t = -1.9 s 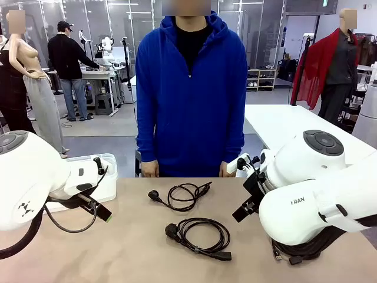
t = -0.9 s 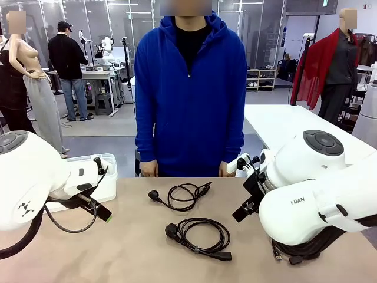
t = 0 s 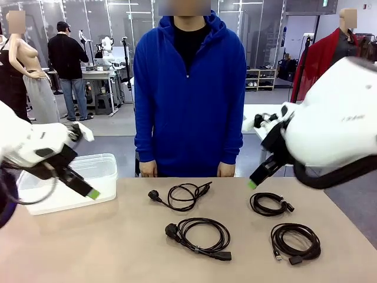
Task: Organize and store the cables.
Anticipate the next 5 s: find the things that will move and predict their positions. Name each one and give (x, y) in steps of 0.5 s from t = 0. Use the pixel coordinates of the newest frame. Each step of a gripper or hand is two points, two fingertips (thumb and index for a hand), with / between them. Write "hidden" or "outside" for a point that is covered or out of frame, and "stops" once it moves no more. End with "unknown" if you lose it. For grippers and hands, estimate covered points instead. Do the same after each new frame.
thin black power cord: (181, 196) (181, 196) (181, 196) (181, 196) (182, 197) (185, 196) (194, 184) (204, 153) (216, 135) (227, 123) (243, 123)
hand on the left: (156, 176)/(151, 180) (155, 176)/(150, 180) (155, 176)/(151, 180) (156, 176)/(151, 180) (156, 175)/(151, 180) (154, 174)/(150, 179) (154, 174)/(150, 178) (171, 168)/(167, 172) (194, 136)/(191, 140) (216, 113)/(215, 119) (240, 106)/(240, 113)
hand on the right: (219, 176)/(223, 180) (217, 176)/(222, 180) (218, 176)/(223, 180) (214, 175)/(218, 180) (197, 177)/(199, 186) (182, 180)/(184, 191) (193, 172)/(198, 177) (210, 137)/(215, 143) (220, 123)/(228, 128) (229, 112)/(236, 118) (243, 110)/(249, 117)
robot's left gripper: (94, 197)/(80, 182) (37, 177)/(27, 163) (1, 168)/outside outside outside outside outside outside outside outside (45, 165)/(40, 143)
robot's right gripper: (270, 172)/(251, 186) (311, 150)/(294, 163) (351, 147)/(339, 161) (357, 151)/(345, 165) stops

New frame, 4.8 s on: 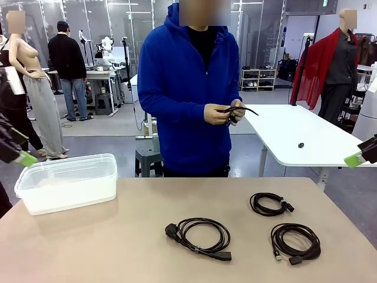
thin black power cord: (234, 122) (257, 125) (263, 127) (269, 129) (275, 129) (271, 124) (267, 121) (263, 128) (261, 133) (263, 134) (256, 138)
hand on the left: (229, 108)/(228, 114) (255, 104)/(257, 111) (266, 108)/(265, 114) (272, 116)/(270, 122) (260, 139)/(260, 147) (249, 142)/(254, 151) (260, 121)/(260, 126) (274, 104)/(275, 109) (278, 100)/(279, 105) (277, 107)/(276, 113) (263, 109)/(261, 115)
hand on the right: (233, 108)/(239, 117) (257, 113)/(266, 119) (272, 106)/(275, 111) (285, 98)/(284, 103) (292, 89)/(290, 94) (293, 82)/(292, 87) (289, 70)/(289, 75) (272, 83)/(273, 89) (277, 97)/(275, 101) (285, 96)/(281, 100) (263, 104)/(266, 108)
robot's left gripper: (25, 163)/(19, 142) (74, 163)/(70, 140) (126, 170)/(126, 144) (162, 198)/(166, 169) (161, 197)/(164, 169) (162, 198)/(166, 169) (161, 200)/(165, 172) (168, 211)/(172, 184) (176, 216)/(180, 191) (186, 218)/(190, 196) (190, 226)/(195, 204)

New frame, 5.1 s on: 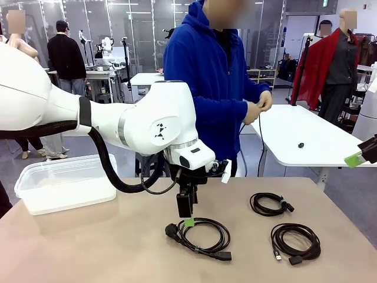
thin black power cord: (254, 139) (247, 144) (249, 141) (250, 139) (252, 136) (249, 136) (260, 127) (268, 124) (266, 133) (263, 135) (259, 133)
coiled black power cord with grey strap: (199, 238) (199, 238) (199, 238) (199, 238) (199, 238) (199, 238) (199, 238) (199, 238) (199, 236) (197, 230) (194, 223)
hand on the left: (260, 109)/(258, 115) (247, 133)/(244, 139) (248, 129)/(246, 134) (250, 124)/(247, 130) (251, 119)/(249, 126) (256, 110)/(254, 117) (254, 131)/(256, 136) (260, 122)/(259, 127) (260, 123)/(258, 128) (259, 124)/(255, 134) (253, 129)/(248, 145)
hand on the right: (259, 106)/(263, 110) (247, 127)/(247, 131) (252, 120)/(253, 124) (257, 114)/(259, 117) (262, 107)/(265, 110) (259, 106)/(262, 110) (272, 99)/(269, 104) (279, 97)/(274, 103) (266, 108)/(265, 114) (262, 113)/(262, 121) (269, 109)/(266, 120)
robot's left gripper: (191, 225)/(196, 204) (196, 229)/(200, 208) (196, 235)/(199, 213) (196, 243)/(199, 221) (199, 250)/(202, 229) (200, 258)/(202, 237) (199, 264)/(201, 242) (199, 257)/(199, 252) (199, 255)/(200, 249) (199, 248)/(199, 244) (192, 230)/(193, 226)

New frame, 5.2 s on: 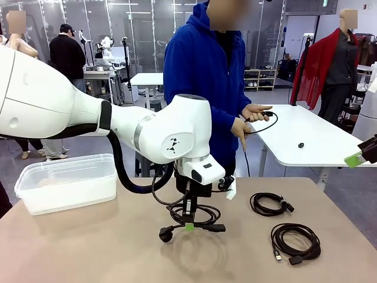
thin black power cord: (257, 131) (259, 133) (262, 129) (263, 126) (263, 127) (264, 123) (265, 119) (268, 119) (272, 120) (277, 121) (272, 127)
coiled black power cord with grey strap: (193, 220) (192, 221) (185, 213) (162, 194) (134, 173) (121, 173) (109, 174) (95, 170) (81, 161) (66, 153) (62, 159)
hand on the left: (250, 131)/(244, 150) (253, 129)/(250, 141) (257, 114)/(256, 120) (258, 109)/(259, 114) (259, 113)/(262, 118) (258, 118)/(260, 124) (258, 122)/(258, 129) (260, 123)/(259, 130) (263, 121)/(263, 126) (267, 118)/(267, 123) (269, 116)/(267, 123)
hand on the right: (272, 107)/(267, 119) (271, 116)/(268, 122) (273, 124)/(272, 135) (272, 124)/(273, 137) (270, 120)/(271, 130) (274, 110)/(273, 119) (278, 101)/(275, 108) (280, 98)/(277, 104) (282, 101)/(279, 106) (284, 103)/(280, 108) (279, 113)/(281, 118)
robot's left gripper: (191, 229)/(192, 225) (191, 230)/(191, 226) (188, 226)/(189, 222) (160, 198)/(162, 194) (122, 179)/(126, 175) (93, 180)/(96, 175) (92, 182)/(95, 177) (82, 171)/(85, 166) (70, 154)/(70, 150) (64, 153)/(63, 150) (62, 161)/(61, 158)

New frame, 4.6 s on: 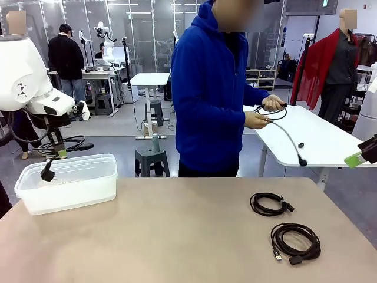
thin black power cord: (277, 121) (270, 128) (269, 127) (263, 125) (259, 122) (253, 117) (244, 109) (243, 106) (256, 117) (272, 116) (276, 109)
coiled black power cord with grey strap: (63, 152) (62, 161) (65, 176) (65, 190) (66, 195) stops
hand on the left: (267, 118)/(267, 123) (270, 116)/(267, 123) (268, 114)/(266, 121) (270, 110)/(267, 117) (263, 117)/(262, 124) (253, 114)/(250, 122) (247, 111)/(246, 120) (249, 111)/(249, 118) (260, 119)/(260, 126) (279, 118)/(279, 124) (296, 140)/(300, 141)
hand on the right: (285, 104)/(280, 108) (278, 115)/(282, 121) (277, 122)/(286, 134) (276, 119)/(274, 127) (270, 114)/(271, 122) (264, 102)/(264, 111) (250, 88)/(255, 100) (244, 86)/(255, 100) (259, 108)/(258, 113) (273, 110)/(272, 114) outside
robot's left gripper: (63, 155)/(62, 152) (63, 163)/(62, 160) (66, 178)/(65, 175) (66, 188)/(63, 180) (67, 184)/(62, 174) (66, 181)/(60, 169) (66, 181)/(61, 168) (66, 181)/(61, 168) (66, 181)/(61, 168) (66, 181)/(61, 168) (68, 172)/(62, 161)

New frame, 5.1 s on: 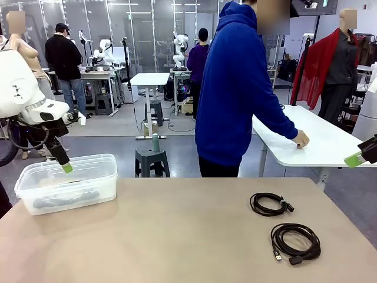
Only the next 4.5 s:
thin black power cord: (276, 108) (278, 110) (281, 112) (282, 111) (279, 106) (276, 102) (273, 110) (250, 121) (217, 134) (191, 135)
small dark cable tie: (300, 145) hidden hidden hidden hidden (292, 147) stops
hand on the left: (299, 146)/(305, 146) (297, 130)/(299, 132) (294, 114)/(293, 118) (292, 112)/(291, 115) (291, 129)/(293, 131) (291, 147)/(295, 147) (280, 101)/(280, 105) (249, 110)/(252, 113) (207, 116)/(214, 113) (186, 121)/(191, 117)
hand on the right: outside outside outside (280, 97)/(283, 102) (279, 95)/(279, 99) (279, 92)/(274, 96) (273, 96)/(277, 101) (256, 108)/(258, 114) (217, 116)/(220, 127) (192, 118)/(195, 128)
robot's left gripper: (68, 171)/(61, 160) (55, 172)/(49, 158) (39, 174)/(37, 158) outside outside outside stops

